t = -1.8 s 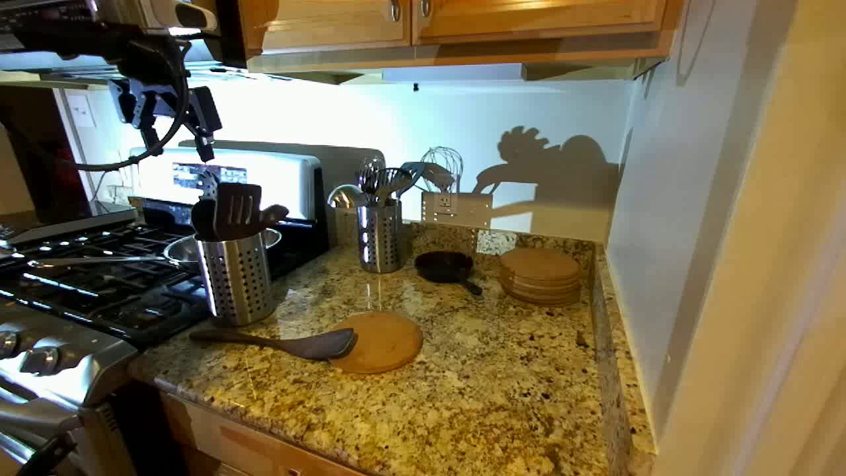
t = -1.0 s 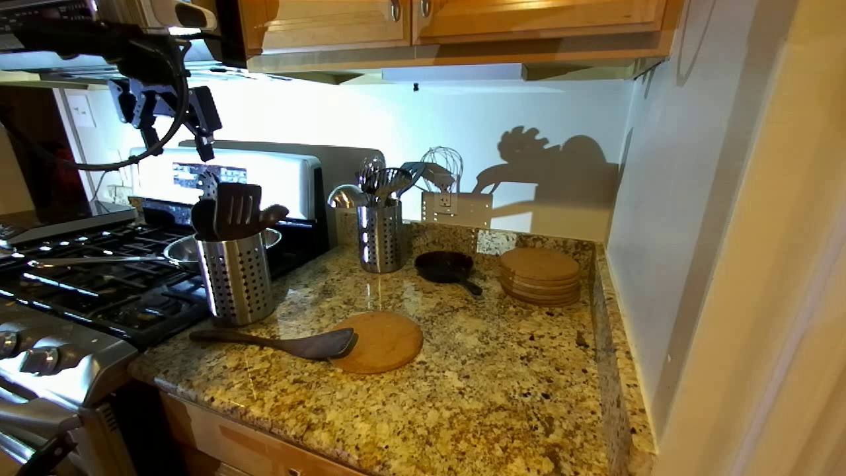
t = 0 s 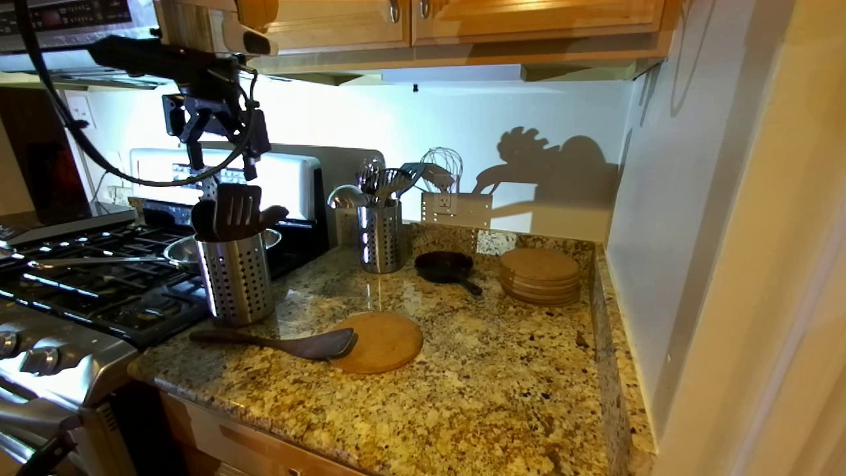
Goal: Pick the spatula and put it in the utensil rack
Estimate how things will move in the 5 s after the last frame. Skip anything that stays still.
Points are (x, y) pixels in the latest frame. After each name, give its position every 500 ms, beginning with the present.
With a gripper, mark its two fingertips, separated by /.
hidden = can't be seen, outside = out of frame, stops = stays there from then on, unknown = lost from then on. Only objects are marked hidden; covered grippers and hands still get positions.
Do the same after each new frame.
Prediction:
gripper: (252, 178)/(201, 167) (281, 203)/(230, 191) (280, 204)/(229, 192) (314, 226)/(263, 213) (338, 265)/(290, 245) (352, 296)/(306, 275) (354, 308)/(307, 287) (354, 322)/(308, 301) (366, 342)/(320, 321) (367, 355)/(323, 333) (364, 347)/(320, 327)

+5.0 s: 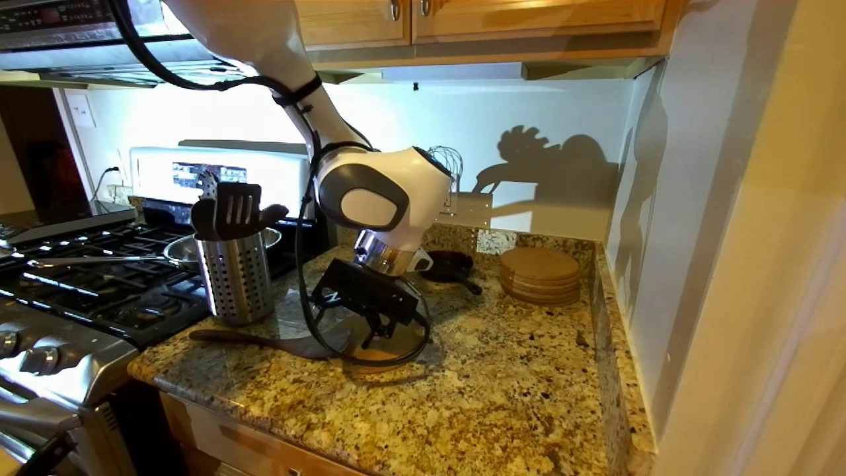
dark spatula: (275, 344) (275, 344) (269, 343) (262, 342) (254, 341) (250, 339) (249, 336) (249, 331) (255, 323) (272, 312) (289, 291)
gripper: (364, 347)/(320, 327) (353, 350)/(308, 329) (338, 353)/(294, 327) (334, 348)/(291, 323) (321, 346)/(280, 320) (317, 344)/(276, 317) (313, 341)/(279, 317) (303, 334)/(289, 324) (299, 327)/(292, 322) (304, 308)/(299, 303) (328, 284)/(323, 280)

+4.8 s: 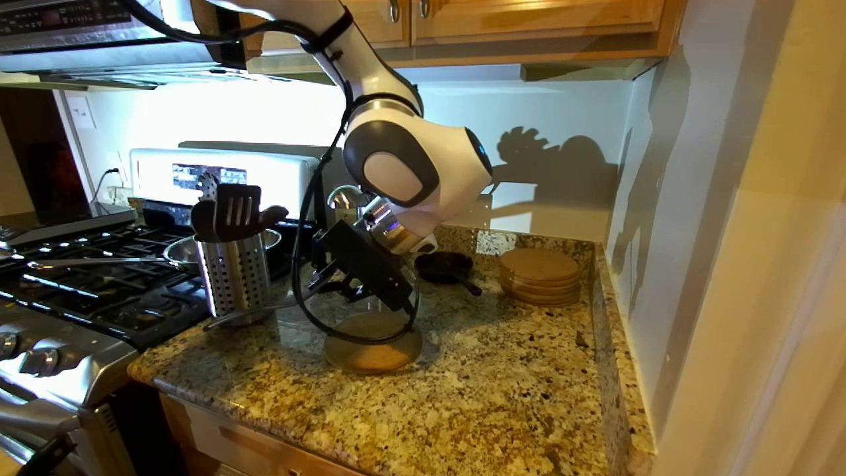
dark spatula: (282, 305) (299, 270) (317, 235) (328, 192) (325, 133) (320, 98) (311, 91) (307, 87) (284, 76) (239, 71) (217, 84)
gripper: (319, 294)/(314, 290) (337, 260)/(332, 256) (351, 213)/(344, 210) (358, 155)/(350, 154) (339, 79)/(331, 80) (324, 42)/(316, 45) (305, 33)/(297, 35) (305, 34)/(298, 36) (288, 22)/(281, 24) outside (205, 12)/(197, 13)

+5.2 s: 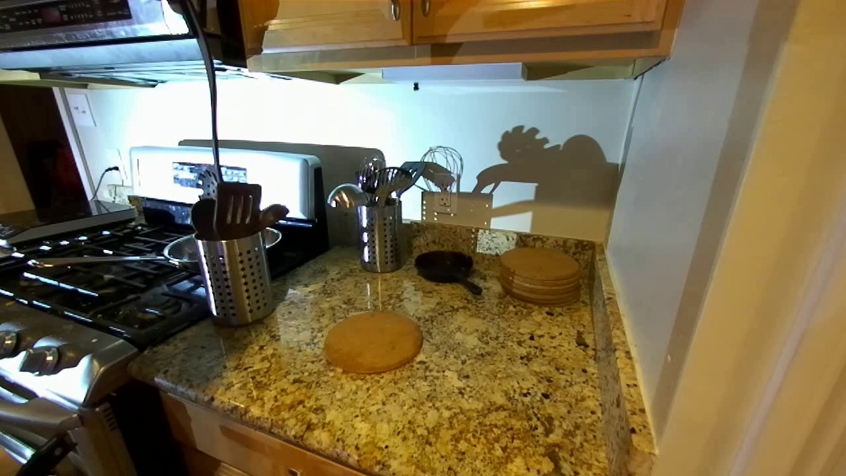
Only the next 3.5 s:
dark spatula: (214, 91) (219, 114) (219, 142) (219, 172) (219, 201) (228, 230) (234, 241) (235, 243)
gripper: (207, 31)/(199, 33) (217, 73)/(209, 75) (216, 96)/(210, 97) (215, 131)/(209, 133) (216, 159)/(210, 161) (223, 186)/(215, 189) (230, 172)/(199, 182) (220, 112)/(168, 127)

